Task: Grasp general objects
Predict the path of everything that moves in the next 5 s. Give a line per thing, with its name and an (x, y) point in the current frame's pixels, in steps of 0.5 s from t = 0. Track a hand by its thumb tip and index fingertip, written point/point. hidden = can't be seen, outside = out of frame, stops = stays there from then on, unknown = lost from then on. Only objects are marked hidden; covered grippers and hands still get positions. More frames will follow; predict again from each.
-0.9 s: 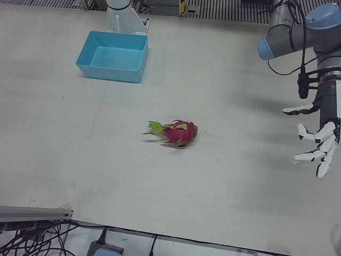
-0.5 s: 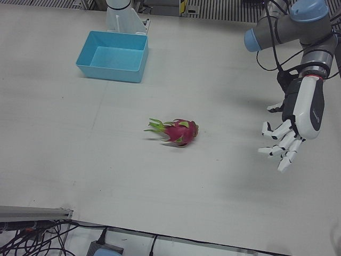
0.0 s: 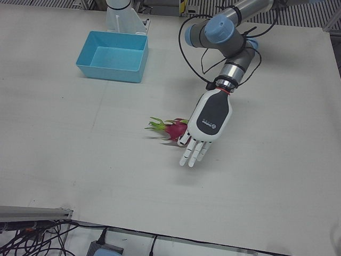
pink dragon fruit with green leaves: (178, 131) (178, 131) (178, 131) (178, 131) (179, 131) (180, 129) (175, 122) (148, 97) (120, 73) (105, 51) (101, 32)
white five-fingered robot hand: (192, 118)/(180, 143) (185, 119)/(169, 144) (181, 119)/(165, 144) (180, 118)/(164, 143) (179, 117)/(164, 142) (181, 118)/(168, 140) (175, 113)/(163, 132) (150, 92)/(133, 107) (126, 70)/(104, 81) (111, 50)/(87, 57) (107, 31)/(84, 34)

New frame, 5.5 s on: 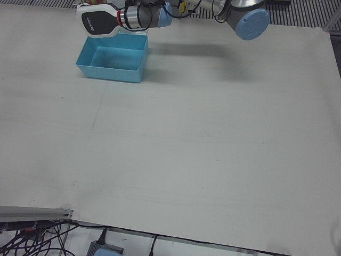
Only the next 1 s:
pink dragon fruit with green leaves: (97, 12) (107, 35) (116, 58)
white five-fingered robot hand: (103, 12)/(81, 11) (101, 26)/(76, 25) (98, 40)/(70, 39)

